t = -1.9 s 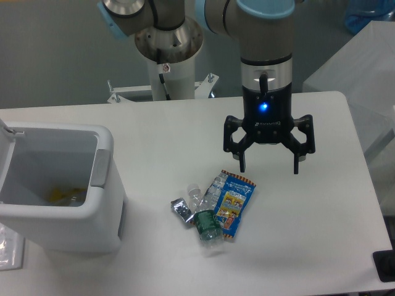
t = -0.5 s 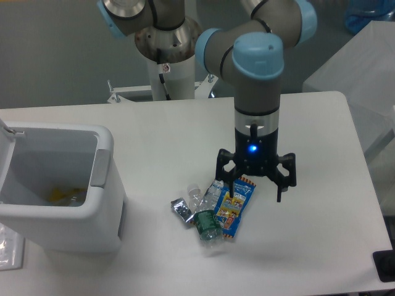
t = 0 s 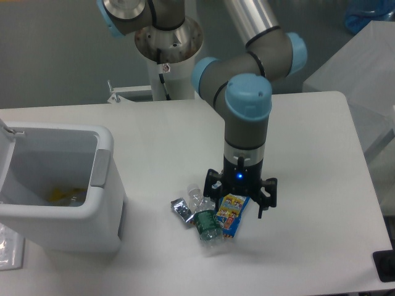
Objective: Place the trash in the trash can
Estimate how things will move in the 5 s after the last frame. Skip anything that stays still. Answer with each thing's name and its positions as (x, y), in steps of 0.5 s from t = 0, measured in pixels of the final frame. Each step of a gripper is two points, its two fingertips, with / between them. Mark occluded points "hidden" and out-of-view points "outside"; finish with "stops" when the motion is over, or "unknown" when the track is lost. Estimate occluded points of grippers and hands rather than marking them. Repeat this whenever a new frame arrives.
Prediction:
gripper: (260, 216)/(220, 210) (249, 221)/(212, 214) (243, 223)/(207, 218) (239, 229)/(203, 224) (237, 235)/(202, 232) (229, 235)/(195, 233) (229, 236)/(195, 234) (227, 237)/(194, 235) (225, 239)/(195, 236) stops

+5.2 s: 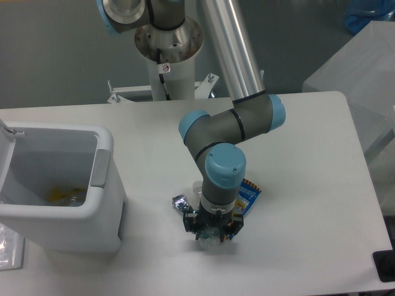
clear plastic bottle with green label: (206, 219) (209, 220) (213, 220) (218, 224) (227, 234) (221, 230) (191, 212) (149, 201) (113, 192) (83, 185) (67, 183)
gripper: (222, 240)/(198, 238) (221, 239)/(199, 237) (227, 238)/(203, 236) (240, 243)/(213, 241) (258, 251)/(226, 252) (257, 249)/(224, 251) (221, 229)/(187, 224) (184, 216)/(148, 208) (131, 214)/(94, 201) (98, 211)/(62, 195) (72, 207)/(38, 189)

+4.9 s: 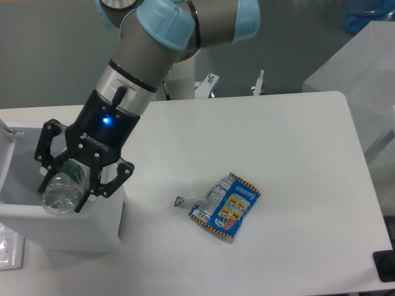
clear plastic bottle with green label: (67, 184) (69, 176) hidden hidden hidden hidden hidden hidden hidden hidden hidden
blue snack wrapper: (224, 205) (224, 205) (224, 205) (224, 205) (224, 205) (224, 205) (224, 205) (224, 206) (223, 208) (217, 219) (207, 234)
gripper: (73, 208)/(39, 190) (68, 204)/(22, 178) (145, 196)/(92, 174) (249, 201)/(207, 191) (264, 204)/(225, 201) (235, 204)/(200, 199) (223, 207)/(191, 201) (211, 205)/(195, 203) (210, 208)/(204, 207) (210, 230)/(206, 229) (212, 238)/(207, 237)

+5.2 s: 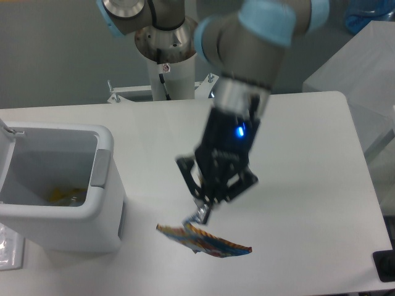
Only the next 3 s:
blue snack wrapper: (203, 239) (138, 162) (45, 153) (53, 159) (46, 165) (49, 189) (50, 192)
gripper: (207, 225)/(201, 224) (127, 130)/(118, 126) (23, 124)/(14, 120) (38, 139)/(30, 134) (69, 158)/(27, 135) (89, 161)/(37, 136) (120, 177)/(70, 156)

